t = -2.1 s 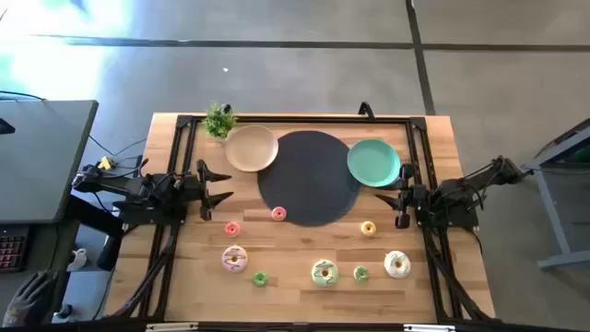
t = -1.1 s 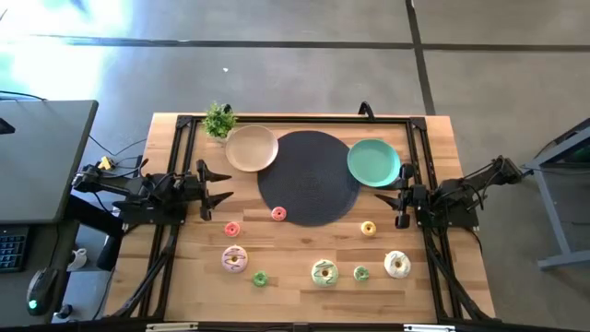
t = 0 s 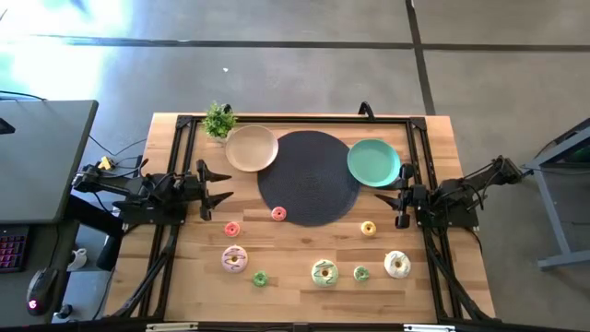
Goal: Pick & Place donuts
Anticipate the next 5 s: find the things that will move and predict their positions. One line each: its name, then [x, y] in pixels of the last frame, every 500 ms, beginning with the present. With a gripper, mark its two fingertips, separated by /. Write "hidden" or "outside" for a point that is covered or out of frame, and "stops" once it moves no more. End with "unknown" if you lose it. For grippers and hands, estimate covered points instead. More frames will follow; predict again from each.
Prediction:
small pink donut: [232, 229] [232, 229] [232, 229] [232, 229] [232, 229] [232, 229] [232, 229] [234, 229] [241, 230] [242, 230] [247, 223]
robot's left gripper: [232, 178]/[234, 193] [232, 178]/[234, 193] [232, 177]/[234, 192] [231, 176]/[234, 192] [233, 181]/[233, 194] [234, 191]/[233, 203] [221, 203]/[224, 213] [225, 218]/[228, 228] [238, 220]/[241, 229] [238, 218]/[242, 227] [245, 224]/[245, 225]
robot's right gripper: [375, 195]/[376, 189] [375, 195]/[376, 189] [375, 195]/[376, 189] [375, 195]/[376, 189] [375, 194]/[376, 189] [379, 185]/[380, 180] [382, 175]/[384, 170] [382, 175]/[384, 170] [382, 171]/[385, 166] [379, 175]/[381, 170] [379, 175]/[381, 171]

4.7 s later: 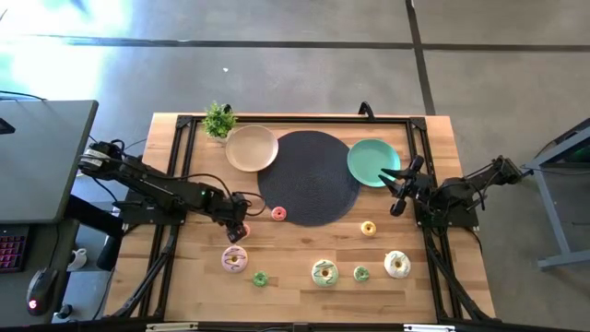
small pink donut: [242, 230] [250, 218] [255, 166] hidden hidden [254, 153] [254, 153] [254, 153] hidden [254, 153] [254, 153]
small pink and yellow donut: [278, 213] [278, 213] [278, 213] [278, 213] [278, 213] [278, 213] [279, 213] [282, 207] [277, 158] [273, 146] [272, 144]
robot's left gripper: [238, 219]/[243, 228] [252, 215]/[253, 216] [256, 150]/[256, 150] [253, 149]/[254, 150] [256, 143]/[262, 149] [280, 190]/[281, 199] [278, 204]/[280, 213] [280, 205]/[281, 208] [275, 153]/[276, 154] [266, 143]/[268, 146] [265, 138]/[271, 146]
robot's right gripper: [379, 175]/[381, 170] [379, 175]/[381, 170] [381, 174]/[383, 169] [381, 175]/[383, 170] [378, 181]/[379, 176] [364, 194]/[365, 188] [361, 198]/[362, 192] [361, 197]/[362, 192] [361, 197]/[362, 191] [362, 193]/[363, 188] [358, 176]/[360, 171]

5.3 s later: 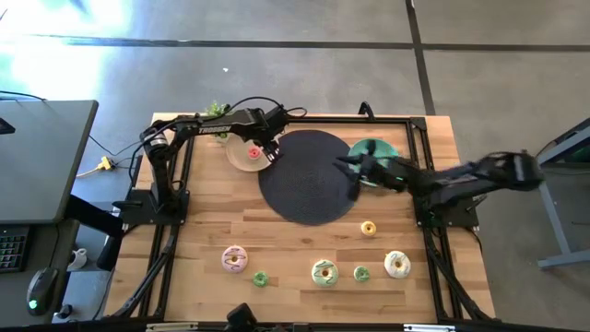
small yellow donut: [368, 228] [368, 228] [368, 228] [368, 228] [368, 228] [368, 228] [368, 228] [368, 228] [367, 228] [346, 215] [296, 176]
robot's left gripper: [264, 137]/[270, 145] [263, 137]/[268, 146] [256, 135]/[260, 145] [264, 140]/[265, 151] [264, 143]/[265, 154] [276, 182]/[275, 192] [272, 220]/[271, 232] [268, 222]/[269, 235] [271, 225]/[271, 237] [255, 218]/[255, 230] [241, 189]/[242, 193]
robot's right gripper: [333, 163]/[335, 158] [284, 148]/[286, 144] [262, 153]/[263, 148] [266, 152]/[267, 147] [267, 146]/[269, 142] [324, 151]/[326, 146] [370, 198]/[370, 193] [369, 221]/[368, 216] [368, 228]/[367, 221] [365, 228]/[365, 225] [287, 157]/[287, 156]

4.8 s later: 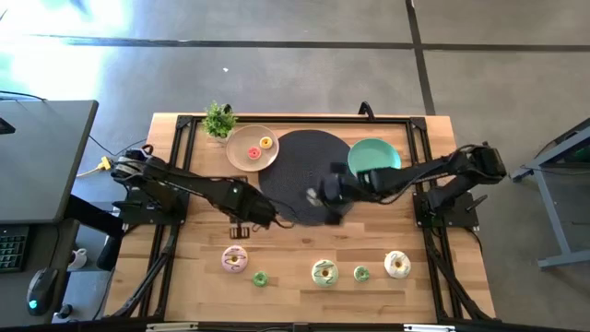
small yellow donut: [314, 196] [267, 145] [267, 147] [266, 149] [266, 151] stops
robot's left gripper: [242, 203]/[242, 210] [241, 164]/[241, 164] [256, 152]/[256, 152] [255, 152]/[255, 152] [263, 146]/[263, 146] [255, 145]/[255, 145] [256, 156]/[256, 156] [263, 212]/[263, 212] [260, 244]/[260, 251] [262, 270]/[260, 282] [259, 270]/[258, 281]
robot's right gripper: [315, 193]/[315, 192] [267, 146]/[268, 145] [259, 148]/[259, 148] [262, 144]/[263, 144] [260, 145]/[261, 144] [262, 153]/[263, 148] [278, 158]/[279, 151] [316, 185]/[316, 177] [341, 214]/[340, 205] [340, 218]/[338, 209] [335, 216]/[333, 208]

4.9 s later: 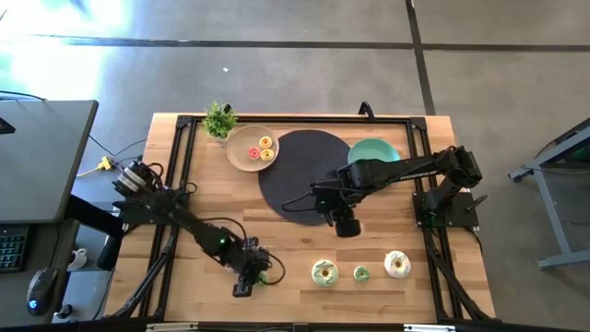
small green donut: [261, 278] [262, 272] [275, 219] hidden hidden hidden hidden [241, 162] stops
robot's left gripper: [260, 270]/[258, 282] [263, 267]/[263, 268] [274, 217]/[274, 217] [256, 162]/[256, 163] [242, 154]/[242, 154] [240, 158]/[241, 160] [237, 152]/[242, 159] [260, 146]/[265, 154] [281, 160]/[284, 169] stops
robot's right gripper: [336, 216]/[334, 207] [333, 217]/[331, 208] [336, 216]/[333, 207] [342, 206]/[340, 197] [339, 198]/[338, 189] [337, 197]/[336, 189] [350, 205]/[349, 196] [365, 245]/[363, 236] [366, 268]/[365, 260] [366, 274]/[365, 266] [365, 276]/[364, 268]

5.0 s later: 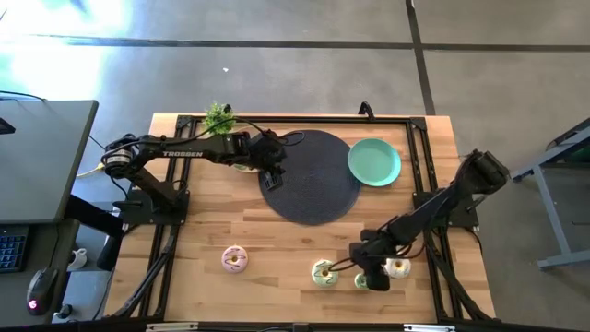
small striped mint donut: [362, 280] [362, 280] [356, 272] [303, 192] [269, 144] hidden hidden hidden hidden hidden [248, 137]
robot's left gripper: [281, 161]/[285, 171] [281, 160]/[284, 169] [276, 154]/[280, 163] [261, 128]/[267, 138] [256, 112]/[263, 123] [256, 112]/[263, 123] [257, 114]/[264, 125] [260, 119]/[266, 129] [265, 127]/[269, 137] [263, 138]/[268, 149] [275, 174]/[277, 185]
robot's right gripper: [365, 276]/[364, 268] [365, 279]/[364, 273] [358, 269]/[358, 269] [309, 192]/[309, 192] [270, 144]/[270, 144] [249, 138]/[249, 138] [251, 133]/[253, 130] [252, 146]/[255, 141] [326, 163]/[328, 155] [381, 206]/[384, 198] [400, 246]/[402, 239]

